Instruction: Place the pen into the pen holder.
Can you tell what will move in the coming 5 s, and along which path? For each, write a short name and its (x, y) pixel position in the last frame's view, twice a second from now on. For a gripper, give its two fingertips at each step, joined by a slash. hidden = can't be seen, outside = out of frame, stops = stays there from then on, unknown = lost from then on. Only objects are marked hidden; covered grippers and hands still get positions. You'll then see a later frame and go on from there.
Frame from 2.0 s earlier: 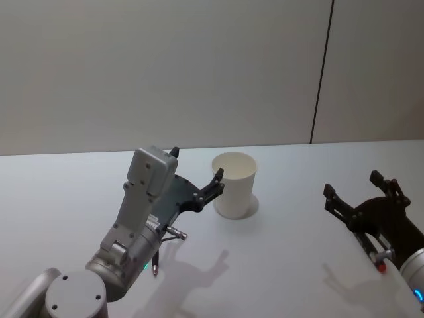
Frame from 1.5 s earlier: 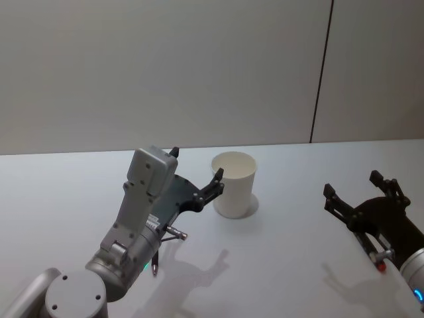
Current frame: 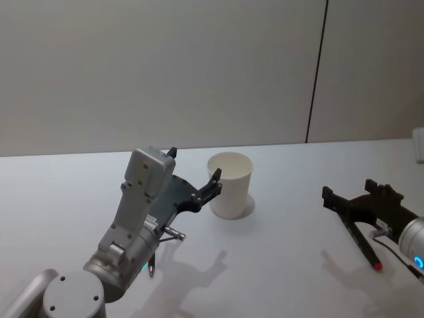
black marker with red ends: (360, 237) (360, 237) (360, 237) (360, 237) (360, 237) (361, 237) (362, 237) (362, 237) (364, 232) (361, 219) (357, 200)
right gripper: (325, 189)/(369, 182) (327, 196)/(367, 189) (331, 201)/(369, 194) (334, 206)/(363, 200) (332, 210)/(353, 204) (331, 214)/(348, 207) (337, 218)/(348, 211) (343, 222)/(348, 215) (344, 217)/(349, 211) (343, 204)/(348, 197) (340, 184)/(346, 177)

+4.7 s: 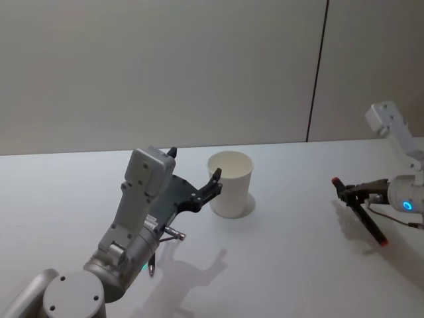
black marker with red ends: (359, 211) (355, 192) (345, 172) (329, 151) (306, 132) (277, 118) (258, 132) (243, 154) (231, 167) (226, 170) (223, 172)
right gripper: (341, 197)/(346, 189) (339, 175)/(345, 168) (329, 153)/(337, 146) (315, 132)/(325, 124) (294, 113)/(305, 105) (267, 102)/(278, 94) (251, 102)/(264, 93) (237, 104)/(253, 94) (228, 108)/(248, 96) (226, 113)/(255, 96) (237, 119)/(272, 100)

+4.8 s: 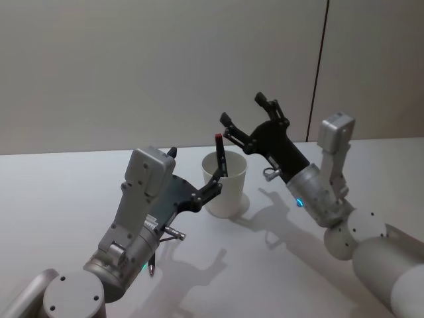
left gripper: (174, 150)/(219, 171) (174, 150)/(219, 171) (174, 150)/(219, 171) (174, 150)/(219, 171) (174, 150)/(219, 171) (174, 150)/(219, 171) (170, 152)/(215, 173) (158, 163)/(204, 182) (147, 182)/(193, 199) (139, 197)/(185, 211) (131, 212)/(178, 223)
right gripper: (224, 117)/(259, 96) (256, 122)/(292, 105) (288, 132)/(326, 117) (321, 150)/(362, 138) (348, 170)/(390, 159) (359, 182)/(403, 173) (363, 186)/(407, 176) stops

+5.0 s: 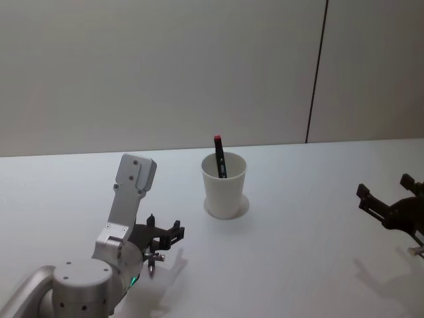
black and silver ballpoint pen: (153, 244) (153, 244) (153, 244) (153, 244) (152, 244) (150, 244) (151, 229) (154, 202) (161, 179) (185, 169) (210, 159)
left gripper: (131, 212)/(178, 223) (132, 220)/(174, 227) (133, 228)/(171, 232) (134, 236)/(168, 237) (138, 240)/(161, 241) (142, 245)/(155, 245) (145, 231)/(154, 232) (146, 206)/(155, 207) (152, 184)/(161, 186) (174, 174)/(184, 177) (197, 164)/(206, 168)

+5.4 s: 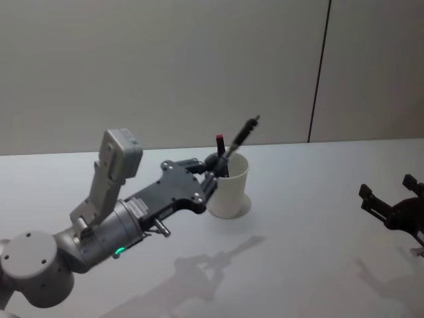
black and silver ballpoint pen: (230, 152) (248, 159) (265, 166) (283, 174) stops
left gripper: (215, 156)/(224, 161) (232, 163)/(240, 169) (249, 171)/(257, 177) (266, 179)/(274, 185) stops
right gripper: (364, 187)/(408, 178) (363, 187)/(407, 177) (362, 187)/(406, 177) (361, 187)/(405, 177) (361, 186)/(405, 176) (361, 185)/(405, 175) (357, 182)/(398, 173) (347, 176)/(381, 170) (334, 167)/(358, 164) (319, 158)/(337, 160) (299, 156)/(315, 161)

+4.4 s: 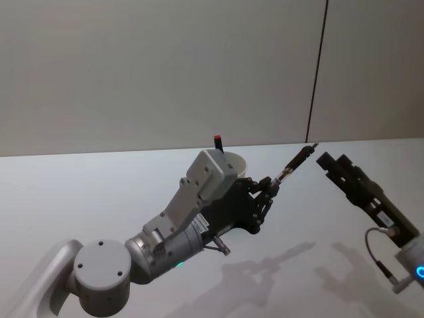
black and silver ballpoint pen: (284, 174) (284, 174) (284, 174) (285, 174) (286, 174) (289, 174) (291, 175) (291, 175) (292, 168) (296, 156) (300, 144)
left gripper: (268, 180)/(276, 187) (268, 180)/(276, 187) (268, 180)/(276, 187) (268, 180)/(276, 187) (270, 180)/(277, 187) (269, 178)/(280, 189) (266, 174)/(284, 192) (259, 168)/(289, 200) (257, 166)/(292, 202) stops
right gripper: (323, 158)/(342, 160) (302, 156)/(318, 160) (289, 156)/(303, 162) (284, 153)/(294, 158) (288, 152)/(293, 154) (292, 152)/(295, 153) (293, 152)/(297, 154) (293, 151)/(297, 151) (292, 144)/(298, 140) (294, 134)/(301, 129) (295, 124)/(304, 118)

